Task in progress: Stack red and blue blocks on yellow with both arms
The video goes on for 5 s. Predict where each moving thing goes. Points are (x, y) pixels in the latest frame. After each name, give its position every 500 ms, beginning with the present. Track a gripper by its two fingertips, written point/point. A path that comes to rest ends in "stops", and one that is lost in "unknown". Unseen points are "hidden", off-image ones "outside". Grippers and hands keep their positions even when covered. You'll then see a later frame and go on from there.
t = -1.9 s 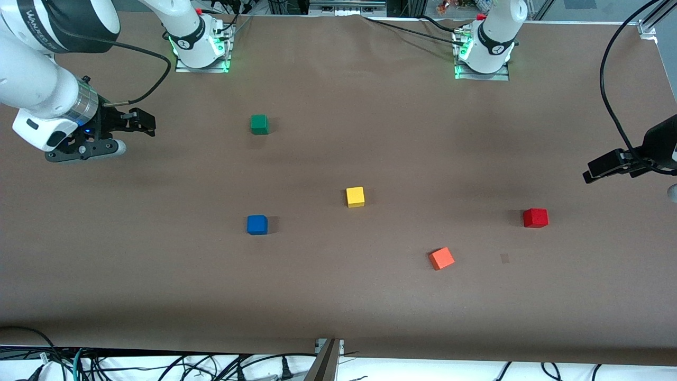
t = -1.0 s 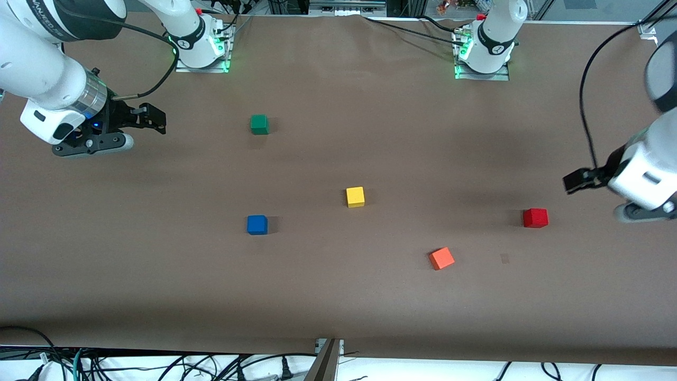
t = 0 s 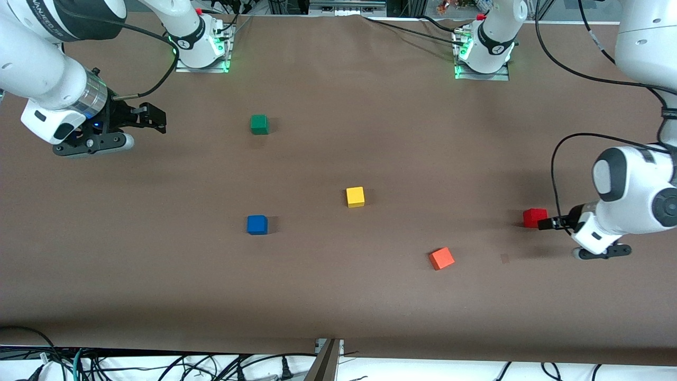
red block: (535, 218) (535, 218) (535, 218) (535, 218) (535, 218) (519, 217) (470, 212) hidden hidden hidden hidden
robot's left gripper: (541, 226)/(570, 223) (525, 215)/(553, 216) (526, 216)/(555, 219) (528, 219)/(556, 221) (529, 218)/(551, 220) (525, 219)/(541, 221) (470, 209)/(489, 213) (392, 198)/(411, 199) (362, 195)/(380, 194) (352, 194)/(369, 193) (348, 192)/(365, 192)

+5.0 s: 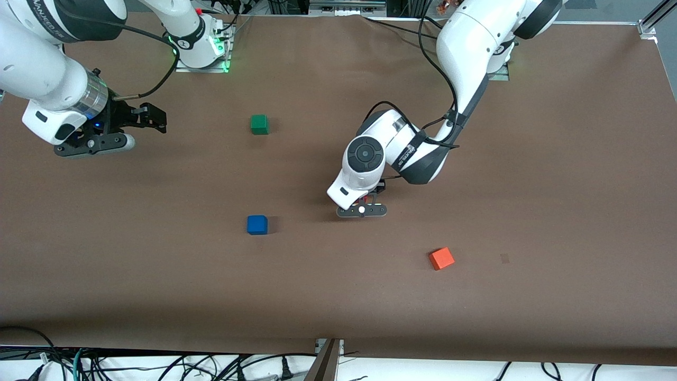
blue block: (257, 224) (257, 224) (257, 224) (257, 224) (257, 224) (257, 224) (257, 224) (257, 224) (256, 226) (254, 228) (274, 220)
robot's left gripper: (348, 193)/(365, 192) (348, 194)/(365, 193) (348, 194)/(365, 193) (343, 195)/(370, 193) (366, 213)/(397, 209) (432, 227)/(466, 222) (506, 224)/(542, 219) (565, 186)/(607, 178) (610, 140)/(652, 131) (591, 140)/(632, 133) (591, 140)/(631, 133)
robot's right gripper: (125, 135)/(163, 130) (125, 136)/(163, 130) (129, 140)/(166, 134) (124, 153)/(162, 149) (134, 192)/(169, 189) (171, 220)/(203, 219) (228, 238)/(258, 239) (241, 232)/(269, 232) (242, 227)/(265, 227) (246, 230)/(262, 231) (274, 216)/(292, 216)

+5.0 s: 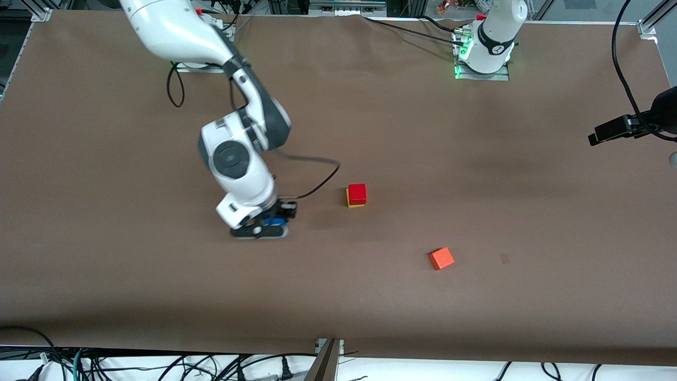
blue block: (274, 220) hidden hidden (366, 177) (359, 189) stops
robot's right gripper: (268, 219)/(286, 219) (335, 183)/(354, 181) (363, 164)/(380, 160) (358, 178)/(376, 175) (352, 195)/(369, 192) (350, 194)/(367, 191) (348, 194)/(365, 191) (346, 194)/(368, 190) (342, 193)/(372, 188) (300, 188)/(335, 187) (243, 172)/(280, 176)

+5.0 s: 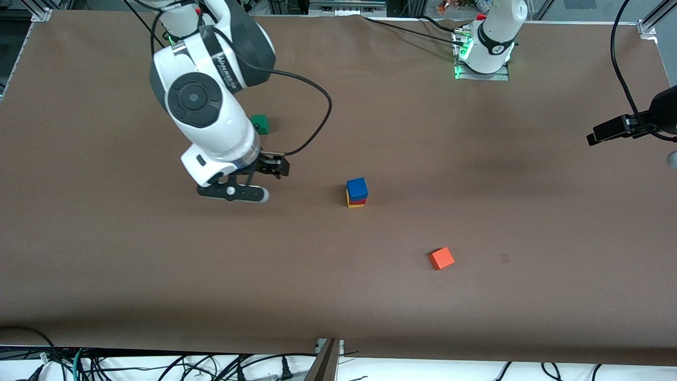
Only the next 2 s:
robot's right gripper: (241, 171)/(278, 175) (187, 149)/(224, 154) (155, 145)/(192, 148) (129, 139)/(166, 141) (116, 133)/(154, 134)

